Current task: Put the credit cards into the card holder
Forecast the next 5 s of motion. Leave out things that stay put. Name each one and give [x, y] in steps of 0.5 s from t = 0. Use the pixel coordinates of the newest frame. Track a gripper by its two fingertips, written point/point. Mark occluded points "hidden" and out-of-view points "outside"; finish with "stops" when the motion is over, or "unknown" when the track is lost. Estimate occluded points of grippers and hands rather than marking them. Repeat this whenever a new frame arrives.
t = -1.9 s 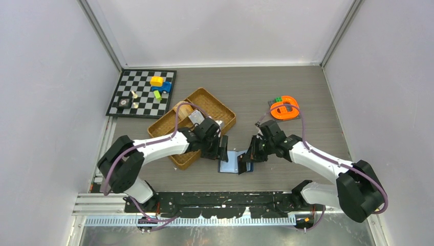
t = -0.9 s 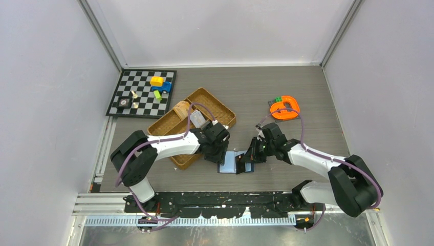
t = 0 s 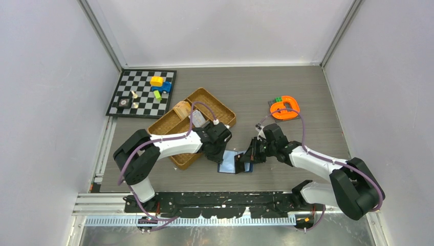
robot's left gripper: [218, 161]/[221, 162] [218, 161]/[221, 162] [218, 161]/[221, 162] [218, 161]/[221, 162] [219, 162]/[221, 162] [221, 163]/[224, 163] [222, 163]/[224, 163] [222, 163]/[224, 163] [213, 161]/[224, 163] [193, 120]/[209, 125] [197, 123]/[210, 129]
robot's right gripper: [241, 160]/[241, 160] [241, 161]/[241, 161] [241, 161]/[241, 161] [241, 158]/[241, 158] [239, 159]/[241, 159] [242, 160]/[249, 163] [236, 164]/[242, 165] [232, 163]/[238, 164] [237, 152]/[247, 153] [249, 147]/[261, 149] [249, 148]/[261, 151]

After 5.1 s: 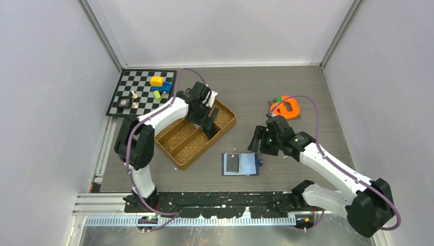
robot's left gripper: [197, 123]/[210, 129] [197, 124]/[208, 129] [196, 123]/[206, 128] [194, 122]/[205, 126] [193, 119]/[202, 123] [196, 122]/[204, 125] [196, 127]/[204, 129] [200, 131]/[206, 131] stops

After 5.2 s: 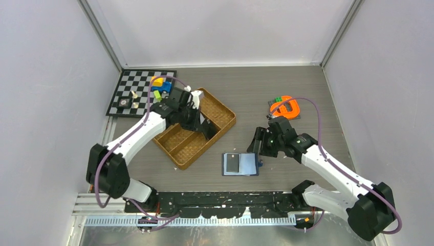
black credit card: [209, 128] [218, 138] [229, 152] [230, 148] [230, 143] [228, 160] [227, 162] [227, 162] [227, 162] [229, 162] [236, 161]
robot's left gripper: [201, 130]/[201, 130] [212, 137]/[212, 137] [221, 152]/[221, 153] [224, 144]/[228, 148] [227, 145]/[228, 145] [226, 162]/[227, 162] [225, 165]/[225, 165] [225, 165]/[225, 165] [224, 165]/[225, 165] [225, 163]/[226, 163] [236, 164]/[236, 164]
robot's right gripper: [248, 150]/[259, 152] [238, 143]/[246, 142] [231, 153]/[234, 152] [231, 145]/[232, 145] [232, 141]/[238, 141] [251, 153]/[263, 156] [246, 160]/[254, 162] [246, 164]/[253, 166] [246, 163]/[248, 164] [256, 163]/[256, 163] [257, 163]/[257, 163]

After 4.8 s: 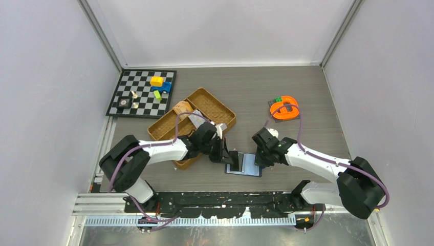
black credit card: [233, 160] [241, 162] [241, 162] [241, 163] [242, 163] [243, 164] [243, 163] [244, 162] [244, 161] [246, 162] [247, 163]
robot's left gripper: [232, 163]/[233, 163] [240, 164]/[240, 164] [241, 165]/[241, 165] [239, 165]/[240, 165] [239, 165]/[239, 165] [241, 165]/[241, 165] [241, 164]/[242, 164] [242, 162]/[243, 162] [242, 163]/[243, 163] stops

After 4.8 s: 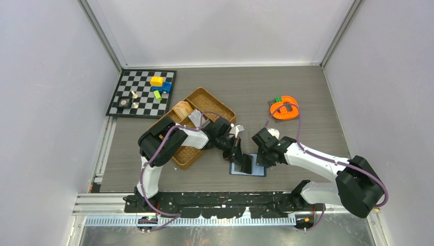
robot's left gripper: [245, 165]/[245, 165] [245, 165]/[245, 165] [245, 165]/[245, 165] [246, 165]/[246, 165] [248, 165]/[248, 165] [247, 165]/[248, 165] [248, 165]/[249, 165] [240, 160]/[247, 161] [237, 161]/[245, 162] [242, 163]/[249, 164] [245, 163]/[253, 164]
robot's right gripper: [260, 164]/[260, 164] [262, 163]/[263, 163] [261, 163]/[268, 165] [263, 166]/[267, 167] [264, 166]/[267, 166] [264, 166]/[266, 166] [264, 166]/[266, 166] [261, 165]/[261, 165] stops

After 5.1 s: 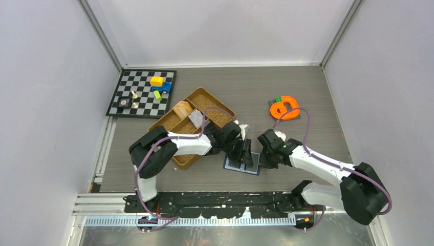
black credit card: [252, 162] [252, 162] [252, 162] [251, 161] [249, 159] [246, 158] [243, 158] stops
robot's left gripper: [245, 163]/[253, 164] [231, 156]/[242, 160] [224, 159]/[236, 162] [224, 161]/[234, 164] [226, 162]/[235, 164] [229, 163]/[237, 165] [229, 163]/[238, 166] [220, 164]/[231, 167] [212, 154]/[225, 157] [192, 118]/[205, 119] [198, 123]/[209, 125]
robot's right gripper: [261, 165]/[261, 165] [258, 160]/[262, 162] [256, 165]/[260, 166] [255, 164]/[257, 165] [253, 161]/[254, 162] [248, 159]/[250, 160] [244, 157]/[249, 159] [239, 155]/[249, 158] [246, 153]/[259, 157] [254, 150]/[269, 155] [256, 148]/[270, 153]

